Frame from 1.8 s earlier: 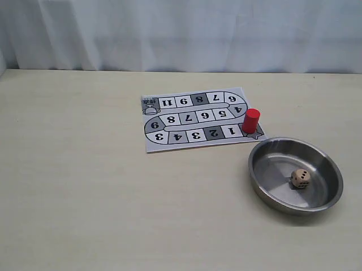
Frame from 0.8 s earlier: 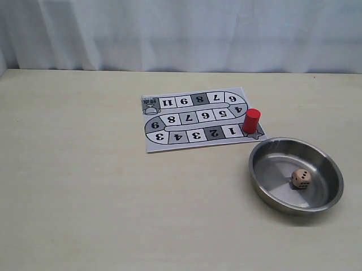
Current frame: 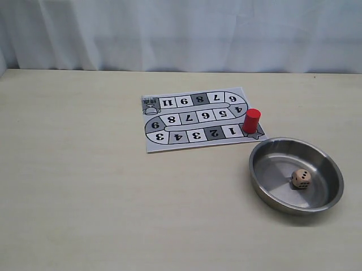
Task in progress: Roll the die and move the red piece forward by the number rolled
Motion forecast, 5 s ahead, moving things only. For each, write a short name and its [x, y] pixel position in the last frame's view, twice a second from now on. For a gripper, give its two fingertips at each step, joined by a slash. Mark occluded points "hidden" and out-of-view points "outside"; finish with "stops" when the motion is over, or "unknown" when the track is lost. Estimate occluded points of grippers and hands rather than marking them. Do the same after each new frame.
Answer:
wooden die: [301, 178] [301, 178] [301, 178] [301, 178] [301, 178] [302, 178] [302, 138] [322, 110] [296, 121] [258, 141] [255, 174]
robot's right gripper: outside [342, 107]/outside [295, 153]/[325, 149] [286, 164]/[315, 163] [286, 173]/[315, 174] [283, 179]/[312, 179] [289, 154]/[306, 155] [317, 108]/[333, 110] [301, 116]/[315, 117] [270, 112]/[293, 117] [284, 120]/[315, 123]

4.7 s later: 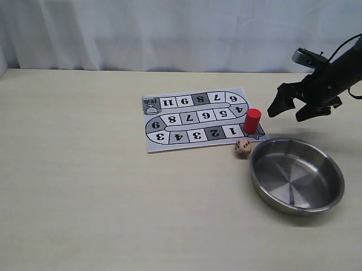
wooden die: [243, 148] [262, 192] [281, 235] [296, 270] stops
robot's right gripper: [271, 114]/[298, 119] [285, 119]/[315, 123] [294, 108]/[314, 110] [315, 99]/[317, 99] [345, 115]/[347, 114] [327, 202]/[329, 201] [329, 255]/[330, 253] outside outside outside outside

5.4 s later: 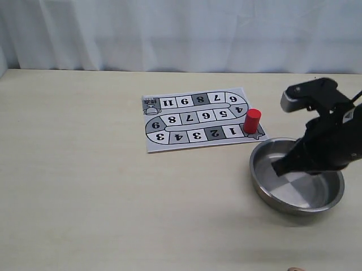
red cylindrical game piece: [252, 121] [252, 121] [252, 121] [253, 121] [253, 119] [250, 112] [237, 115] [223, 120] [214, 124] [208, 122] [198, 122]
robot's right gripper: [289, 169]/[291, 168] [250, 129]/[275, 126] [242, 106]/[269, 107] [242, 110]/[267, 110] [243, 116]/[264, 117] [232, 110]/[248, 108] [225, 122]/[241, 120] [208, 115]/[223, 113] [205, 123]/[220, 121] [197, 110]/[212, 107] [189, 126]/[203, 122]

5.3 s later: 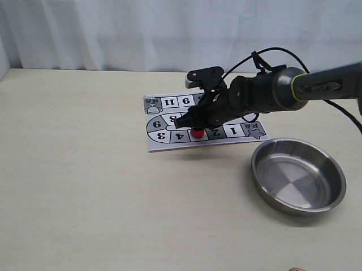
red cylindrical game piece: [198, 126] [192, 127] [186, 128] [181, 128] stops
robot's right gripper: [188, 122]/[203, 118] [167, 118]/[182, 112] [169, 116]/[184, 110] [170, 130]/[185, 124] [169, 129]/[184, 123] [167, 113]/[190, 107] [245, 108]/[253, 108] [275, 110]/[277, 110] [276, 111]/[278, 111] [291, 112]/[293, 112] [306, 124]/[308, 124]

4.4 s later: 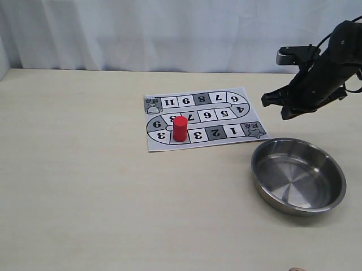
robot's right gripper: [284, 115]/[286, 115] [302, 122]/[304, 122] [316, 135]/[318, 135] [343, 117]/[346, 117] outside outside outside outside outside outside outside

